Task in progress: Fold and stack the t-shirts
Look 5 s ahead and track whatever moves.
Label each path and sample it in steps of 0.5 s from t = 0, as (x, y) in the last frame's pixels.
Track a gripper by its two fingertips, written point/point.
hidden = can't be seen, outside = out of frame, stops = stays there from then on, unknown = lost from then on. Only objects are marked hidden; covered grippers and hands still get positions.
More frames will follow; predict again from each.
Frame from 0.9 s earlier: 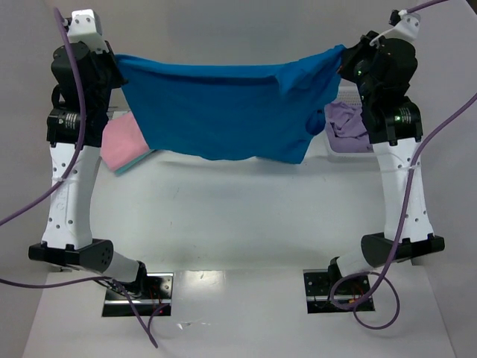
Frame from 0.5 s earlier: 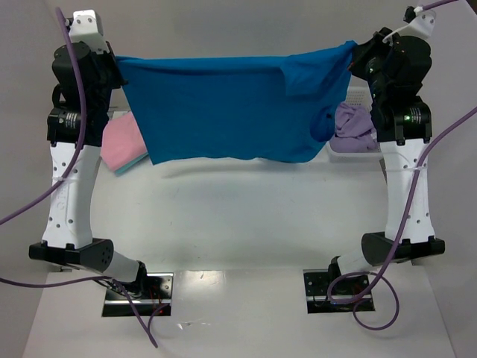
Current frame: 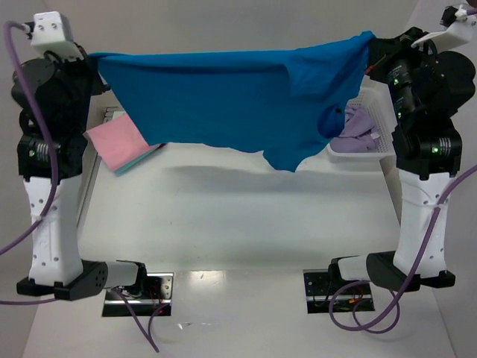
blue t-shirt: (240, 100) (237, 131) (242, 126) (243, 123) (234, 172) (235, 207) (237, 201) (235, 183) (234, 175) stops
robot's left gripper: (93, 57)/(93, 57) (77, 70)/(77, 70) (110, 75)/(110, 75) (99, 93)/(99, 93) (66, 106)/(66, 106) (142, 149)/(142, 149) (156, 150)/(156, 150) (159, 132)/(159, 132) (153, 130)/(153, 130) (153, 126)/(153, 126) (153, 125)/(153, 125)
robot's right gripper: (374, 38)/(374, 38) (392, 56)/(392, 56) (362, 66)/(362, 66) (383, 81)/(383, 81) (394, 90)/(394, 90) (326, 143)/(326, 143) (311, 144)/(311, 144) (304, 121)/(304, 121) (297, 118)/(297, 118) (295, 118)/(295, 118) (288, 113)/(296, 116)

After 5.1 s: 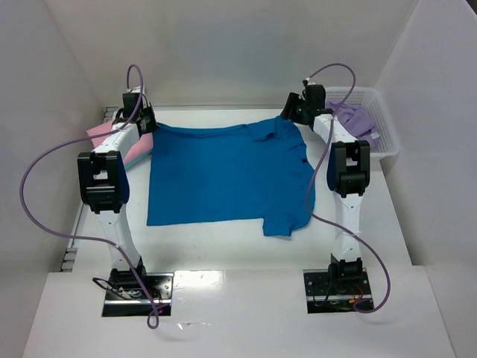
robot's left gripper: (155, 126)/(155, 126) (154, 125)/(154, 125) (152, 122)/(152, 122) (150, 123)/(150, 123) (151, 124)/(151, 124) (149, 124)/(149, 124) (147, 125)/(147, 125) (147, 139)/(147, 139) (149, 157)/(149, 157) stops
robot's right gripper: (279, 116)/(291, 119) (274, 120)/(284, 123) (278, 130)/(286, 132) (279, 131)/(281, 132) (279, 127)/(279, 127) (282, 109)/(282, 109) (289, 116)/(289, 116) (289, 143)/(289, 143) (292, 149)/(292, 149) (293, 154)/(293, 154) (293, 171)/(293, 171)

